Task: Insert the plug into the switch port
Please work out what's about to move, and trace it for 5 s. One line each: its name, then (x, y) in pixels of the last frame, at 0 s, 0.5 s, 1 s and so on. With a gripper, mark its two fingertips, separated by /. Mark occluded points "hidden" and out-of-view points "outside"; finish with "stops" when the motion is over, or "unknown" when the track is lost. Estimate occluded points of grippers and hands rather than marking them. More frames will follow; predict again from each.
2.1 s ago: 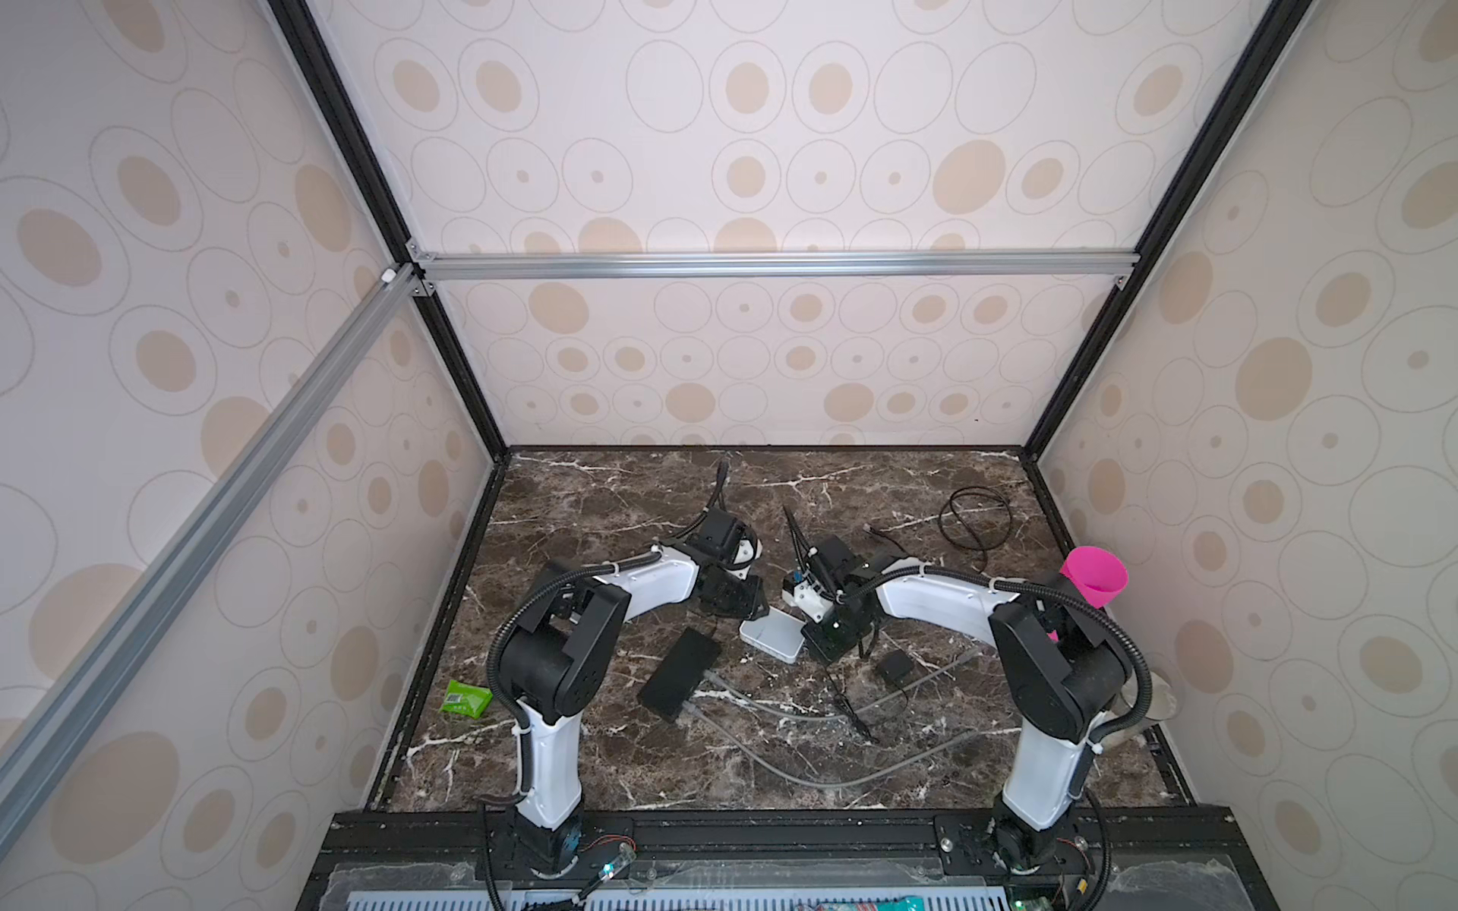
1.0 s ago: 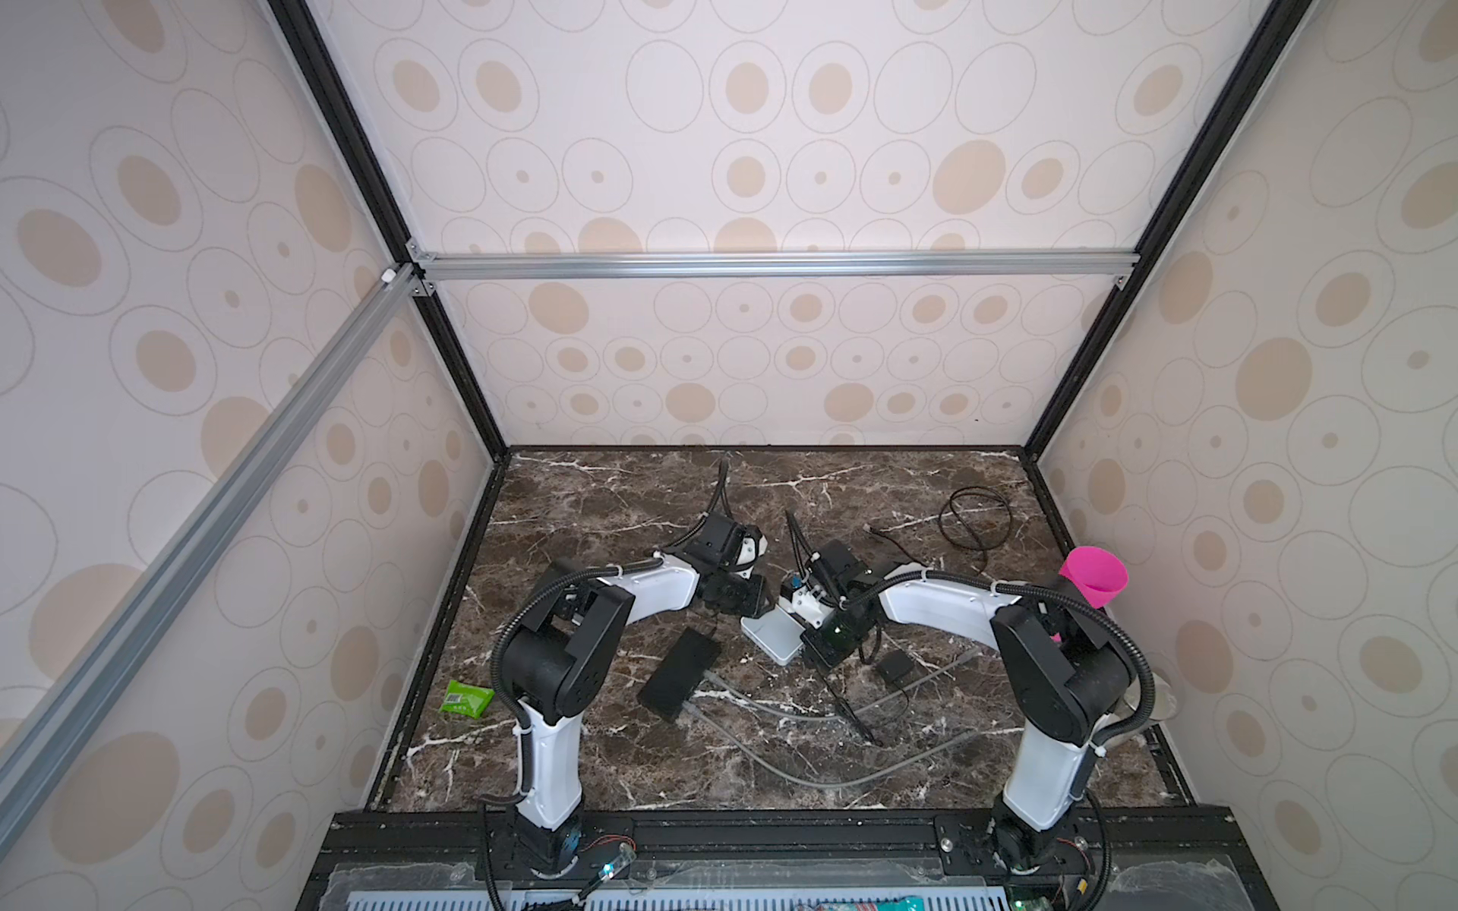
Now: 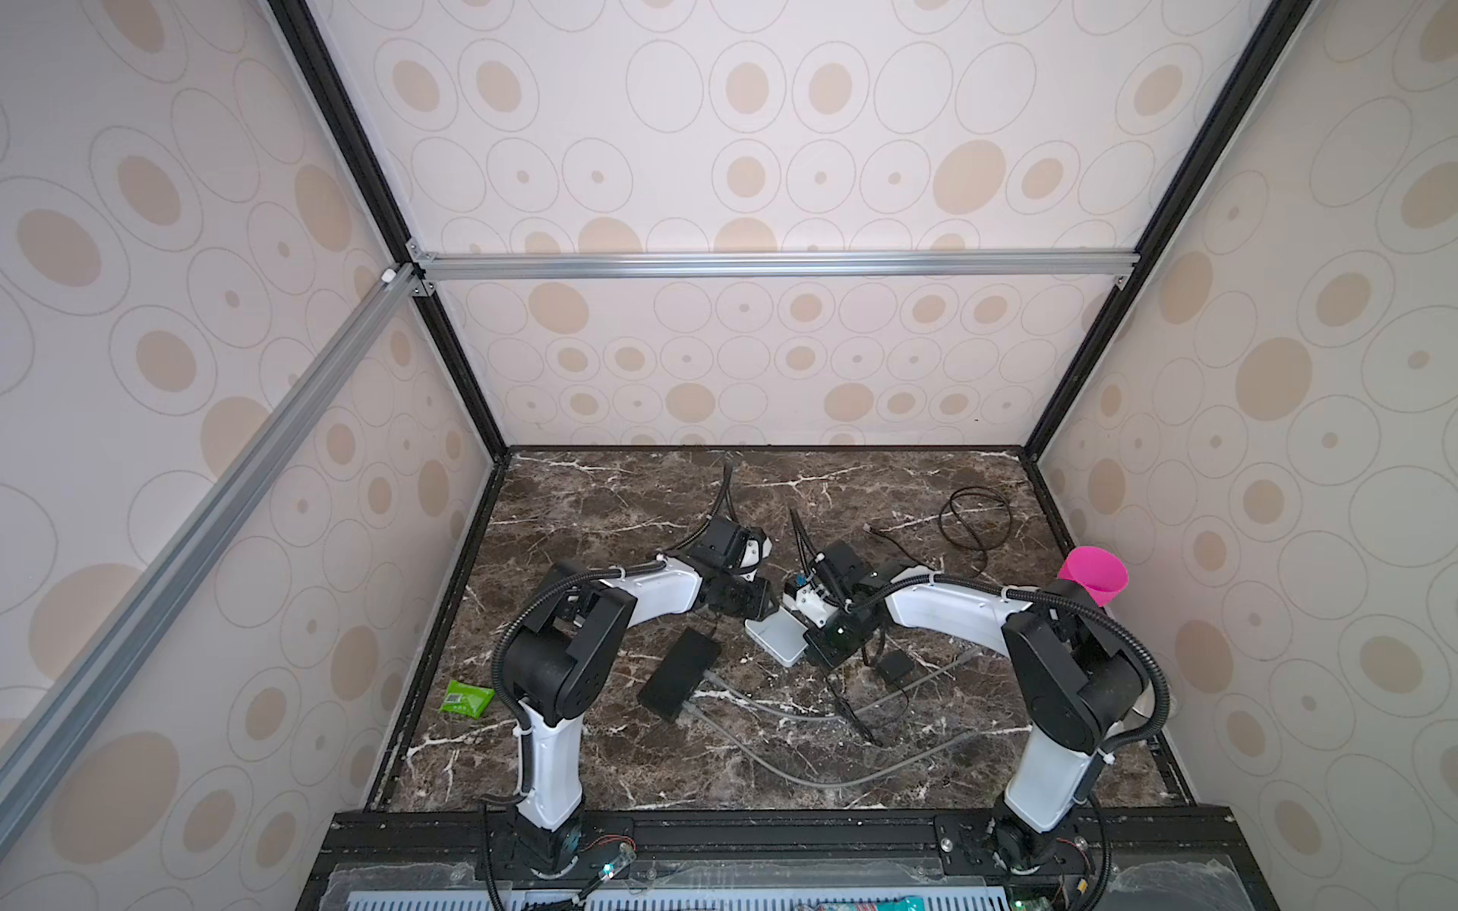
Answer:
black power adapter: (895, 670) (895, 670) (895, 670) (895, 670) (895, 670) (895, 670) (895, 670) (899, 666) (862, 567) (770, 526) (722, 526)
left gripper: (752, 624)/(774, 610) (755, 631)/(776, 612) (758, 639)/(776, 616) (761, 648)/(774, 622) (757, 660)/(767, 629) (726, 678)/(739, 645) (696, 696)/(711, 661) (678, 695)/(693, 662) (680, 692)/(696, 660) (688, 691)/(706, 657) (695, 686)/(713, 651)
right gripper: (811, 658)/(820, 665) (813, 660)/(822, 667) (818, 654)/(828, 662) (825, 644)/(836, 652) (835, 638)/(849, 647) (854, 648)/(879, 659) (872, 659)/(908, 672) (883, 661)/(919, 673) (847, 564)/(878, 575) (762, 520)/(784, 537) (736, 508)/(759, 535)

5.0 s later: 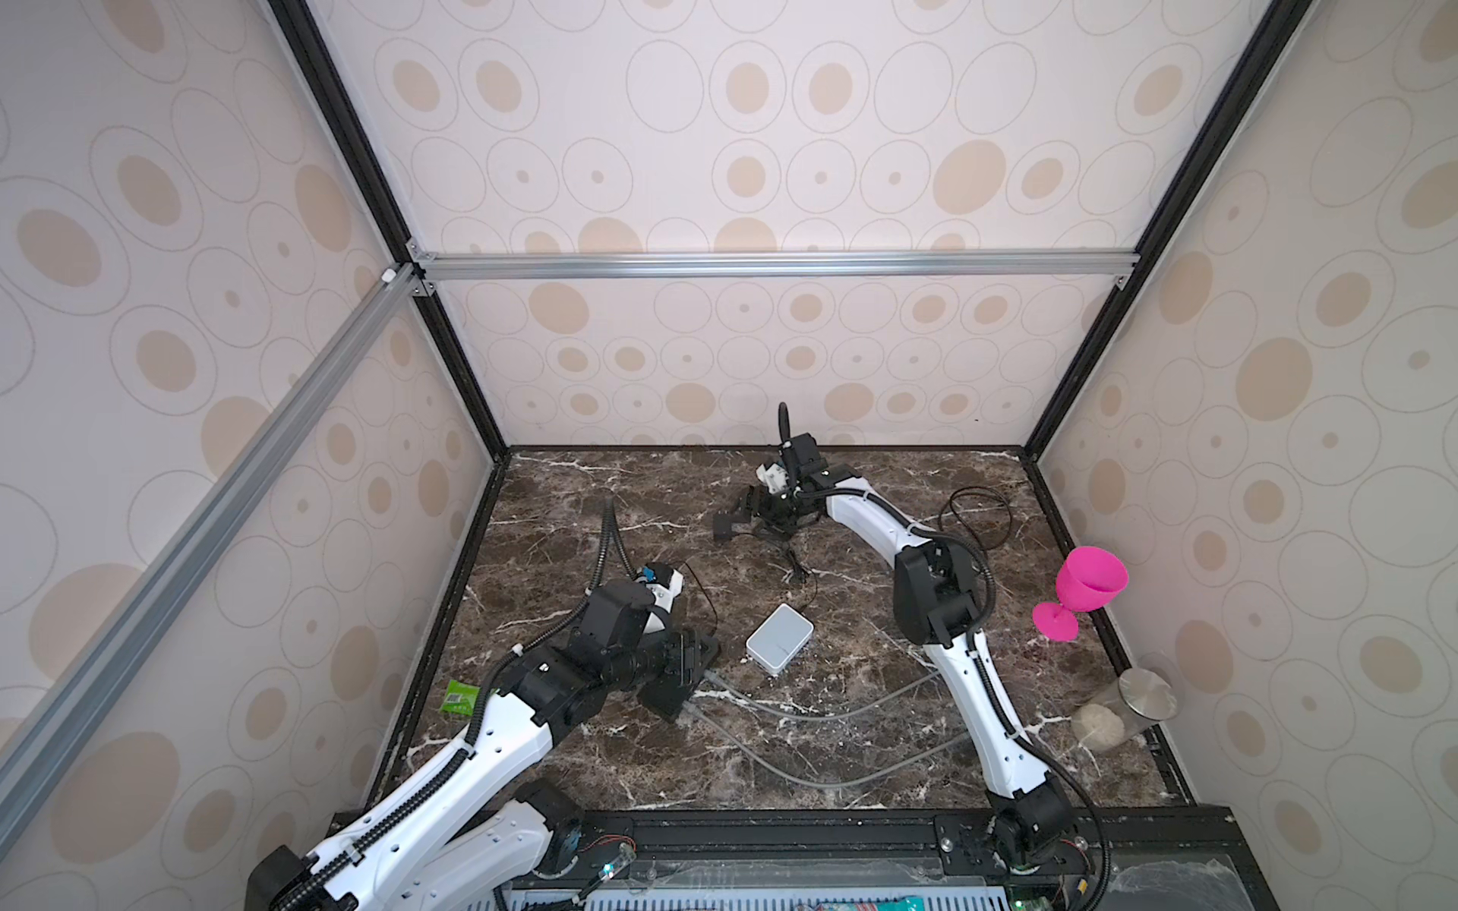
coiled black cable with plug: (966, 524) (966, 524) (966, 524) (966, 524) (954, 541) (917, 610) (886, 713) (854, 727) (838, 747) (858, 710) (868, 690)
left gripper: (695, 686)/(713, 651) (697, 681)/(715, 649) (699, 683)/(715, 654) (699, 685)/(717, 655) (705, 678)/(723, 648) (723, 658)/(738, 625) (752, 667)/(747, 631) (765, 692)/(763, 651) (768, 697)/(774, 647) (773, 695)/(780, 645) (786, 687)/(794, 641)
right gripper: (736, 508)/(759, 535) (875, 524)/(895, 528) (859, 540)/(879, 549) (859, 540)/(874, 547) (862, 543)/(871, 547) (861, 570)/(869, 575) (848, 651)/(854, 658) (831, 663)/(836, 670) (818, 681)/(822, 688) (821, 671)/(824, 678) (818, 667)/(820, 674)

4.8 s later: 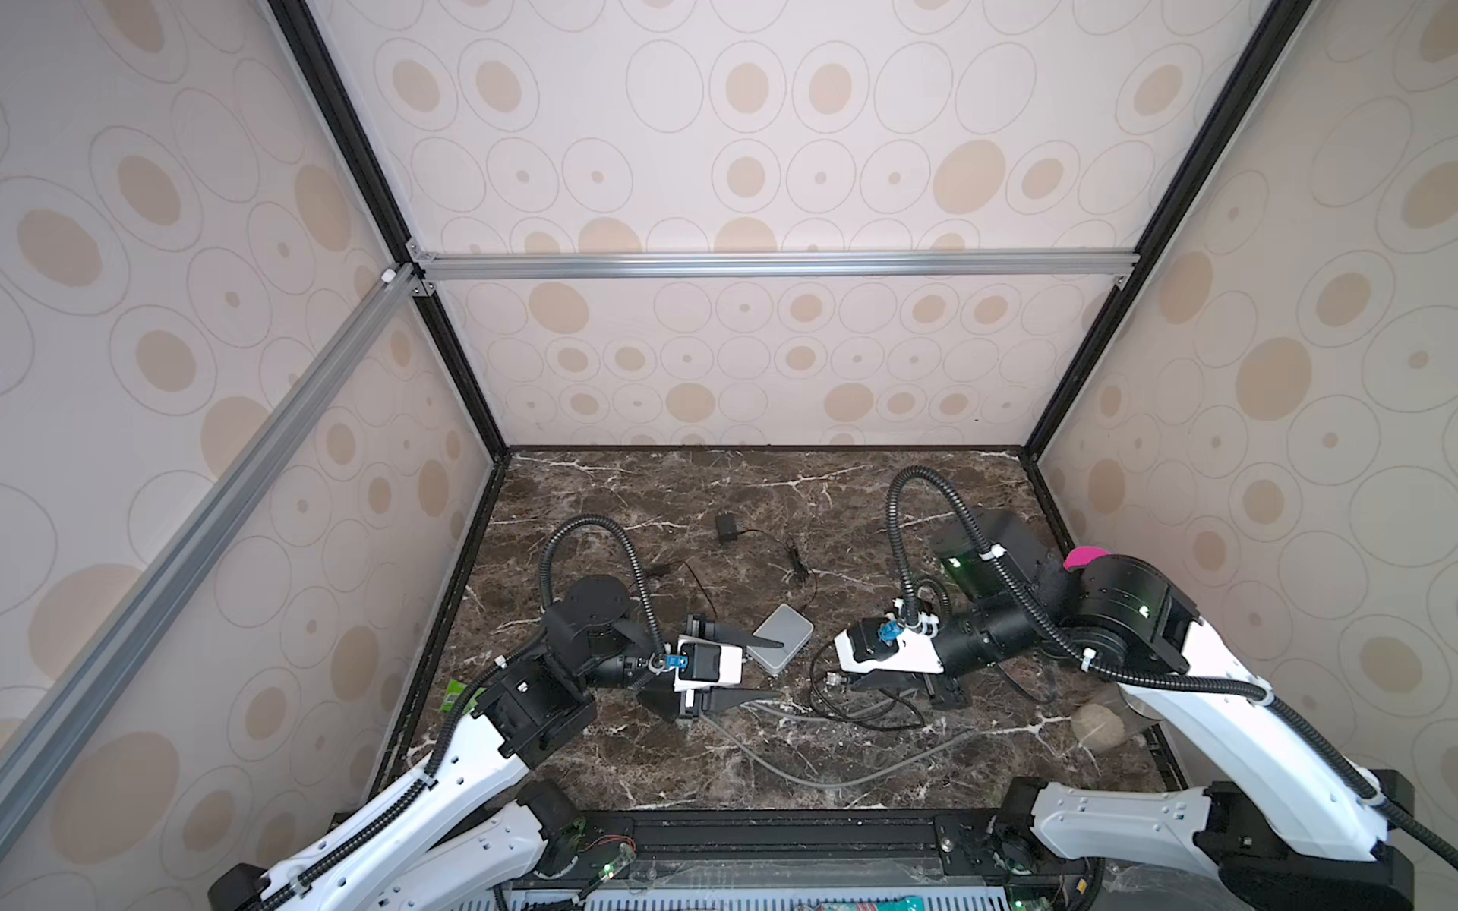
coiled black cable with plug: (870, 688) (863, 694) (857, 698) (854, 694) (853, 684) (854, 672) (854, 675) (899, 642) (930, 628) (910, 658) (908, 658)
left gripper: (777, 695)/(784, 645) (800, 679)/(808, 640) (811, 680)/(812, 650) (816, 670)/(816, 651) (820, 651)/(820, 641) (822, 633)/(822, 626) (821, 636)/(818, 628) (783, 621)/(789, 598) (742, 616)/(760, 583) (743, 639)/(761, 611) (749, 643)/(768, 618)
right gripper: (822, 665)/(825, 672) (810, 669)/(812, 676) (802, 663)/(805, 670) (808, 658)/(811, 665) (812, 644)/(814, 652) (815, 627)/(817, 640) (821, 624)/(823, 647) (843, 608)/(852, 630) (842, 629)/(859, 647) (806, 682)/(826, 700) (801, 679)/(821, 696)

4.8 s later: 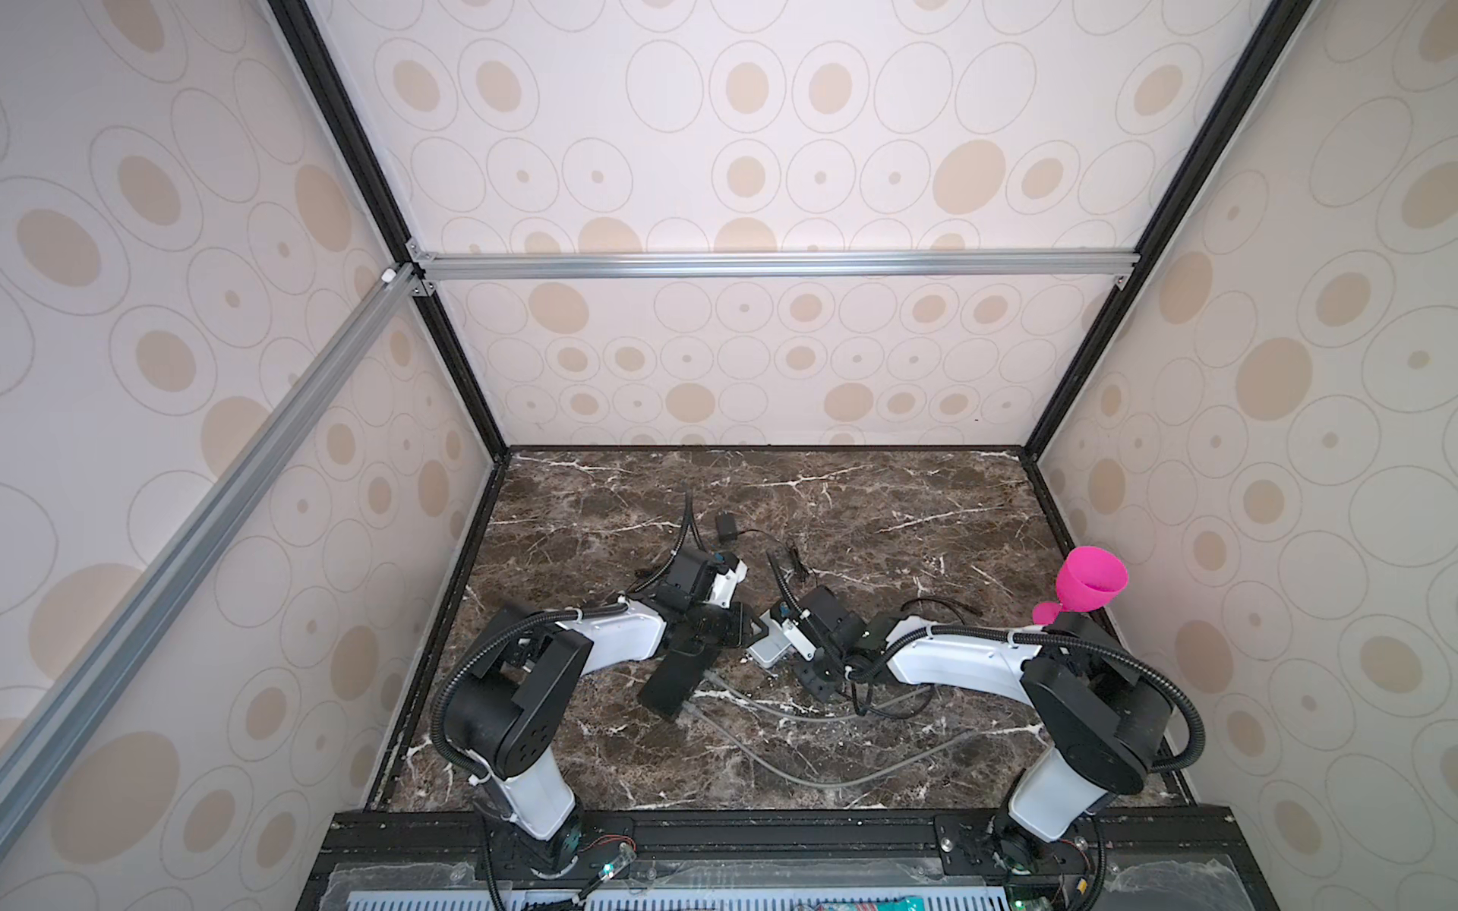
coiled black cable with plug: (909, 658) (906, 658) (903, 658) (906, 656) (911, 654) (915, 652) (901, 667) (882, 677) stops
left gripper: (750, 645)/(768, 619) (747, 640)/(768, 615) (745, 636)/(768, 611) (742, 633)/(763, 605) (738, 630)/(757, 598) (734, 627)/(750, 591) (781, 641)/(776, 609) (793, 655)/(789, 628) (798, 660)/(796, 642) stops
right gripper: (802, 681)/(822, 697) (799, 677)/(819, 694) (796, 673)/(816, 691) (799, 666)/(821, 684) (803, 658)/(828, 678) (808, 650)/(835, 671) (807, 652)/(824, 670) (802, 653)/(816, 670) stops

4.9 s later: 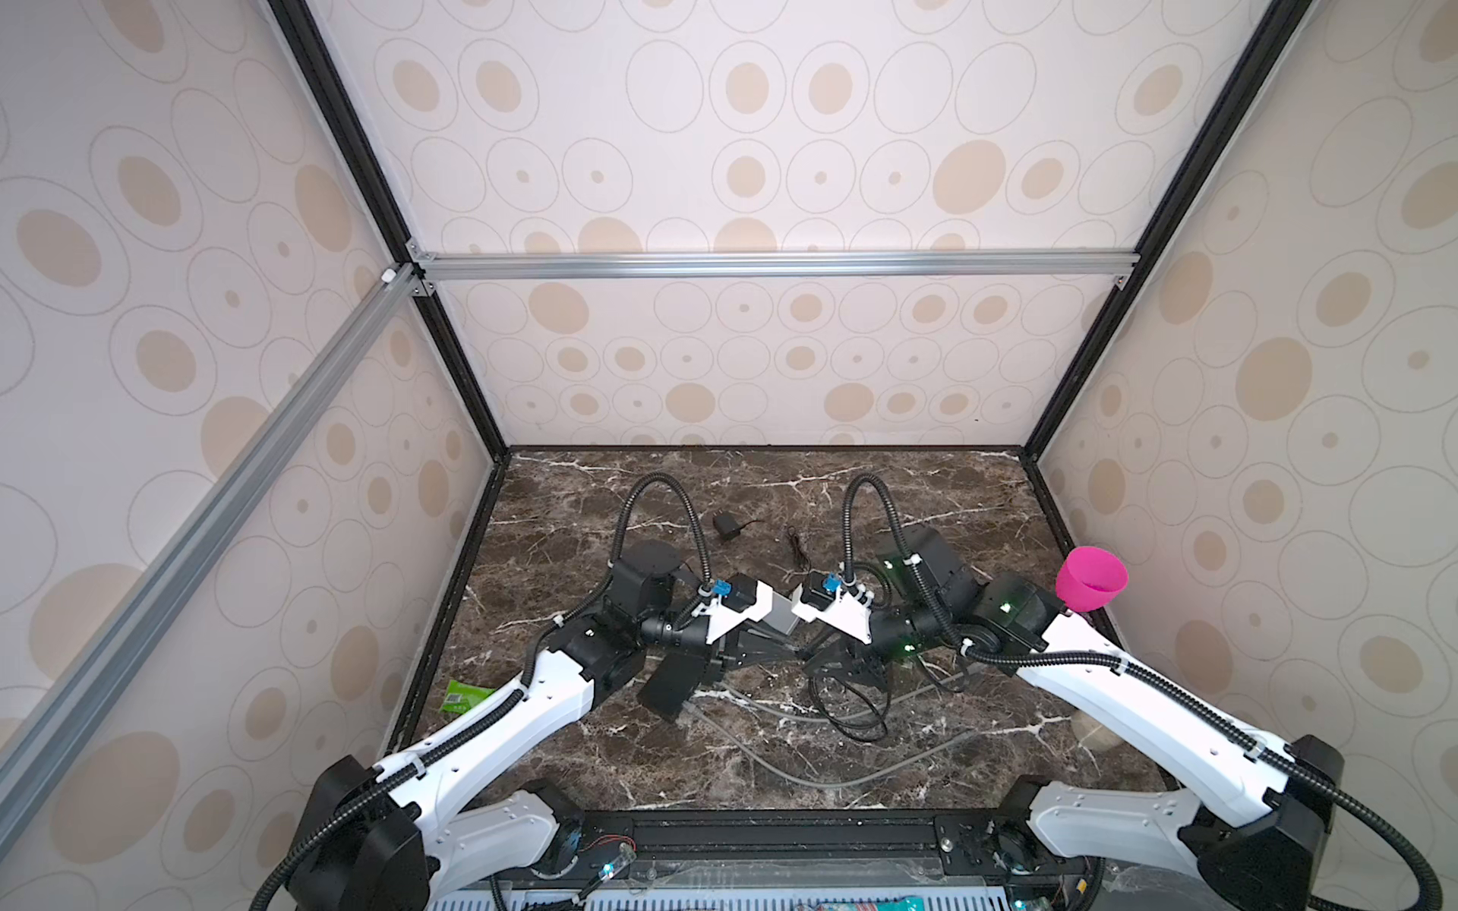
coiled black cable with plug: (872, 683) (896, 656) (920, 628) (937, 609) (929, 627) (922, 645) stops
left gripper: (804, 660)/(802, 651) (785, 651)/(792, 634) (765, 641)/(782, 617) (749, 633)/(774, 605) (748, 634)/(772, 612) stops
right gripper: (804, 656)/(809, 663) (824, 636)/(830, 643) (843, 615)/(851, 624) (854, 603)/(863, 612) (832, 624)/(840, 632) (809, 645)/(816, 652) stops

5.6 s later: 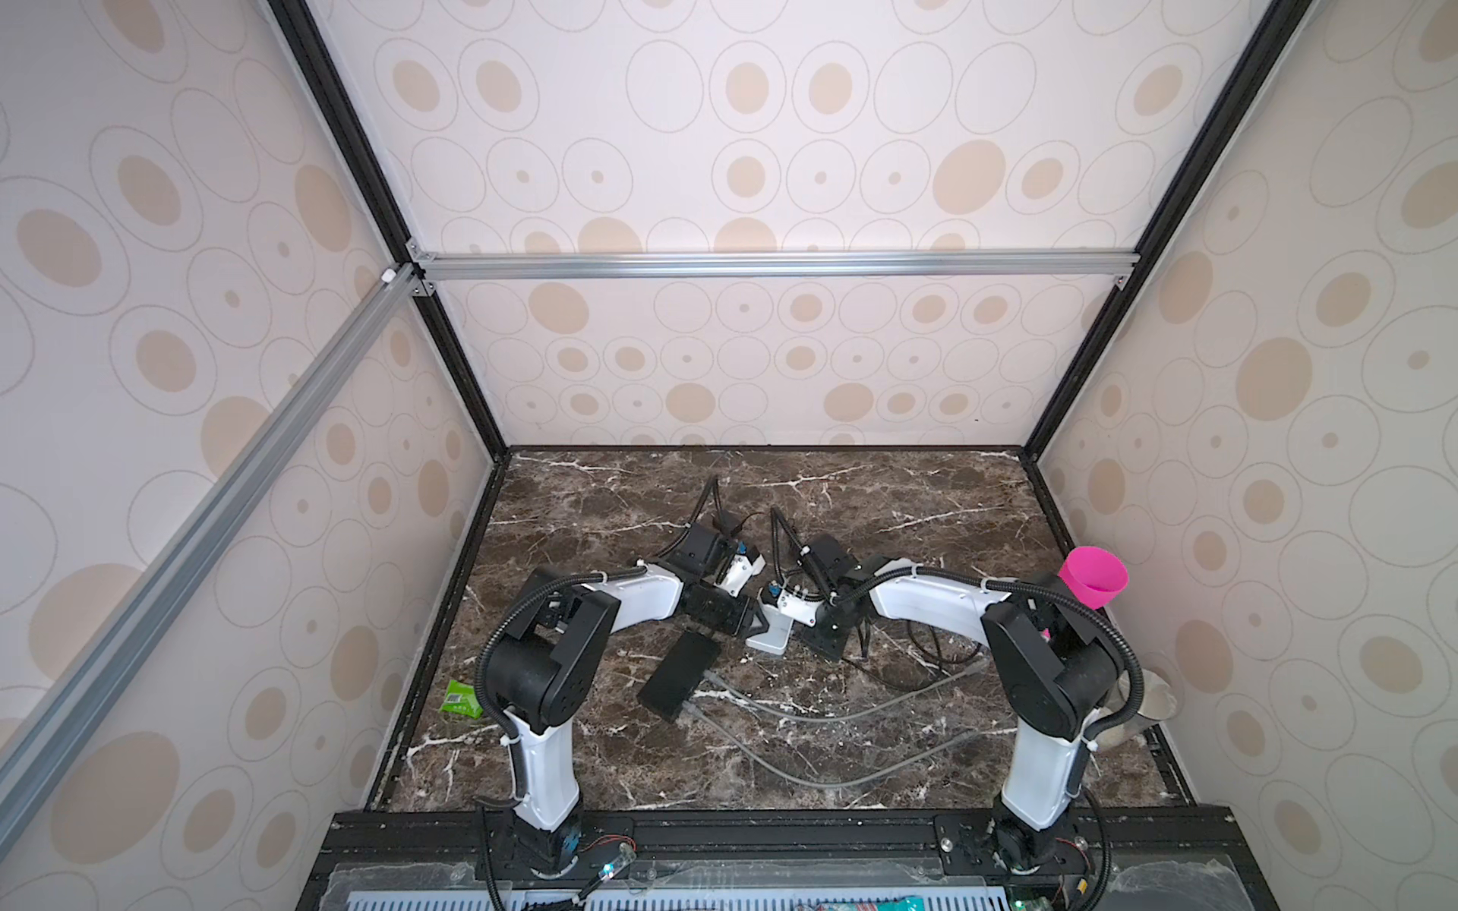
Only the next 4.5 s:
left gripper: (747, 638)/(768, 622) (745, 638)/(766, 623) (743, 638)/(764, 624) (739, 640)/(759, 627) (740, 645)/(759, 631) (744, 637)/(761, 619) (717, 616)/(735, 583) (611, 654)/(642, 640) (554, 608)/(629, 604) (533, 610)/(613, 599)
right gripper: (800, 642)/(806, 649) (798, 637)/(805, 644) (794, 630)/(801, 636) (793, 626)/(800, 633) (793, 632)/(802, 641) (804, 637)/(817, 652) (852, 634)/(875, 653) (918, 638)/(955, 649) (918, 601)/(998, 601) (923, 590)/(1009, 590)

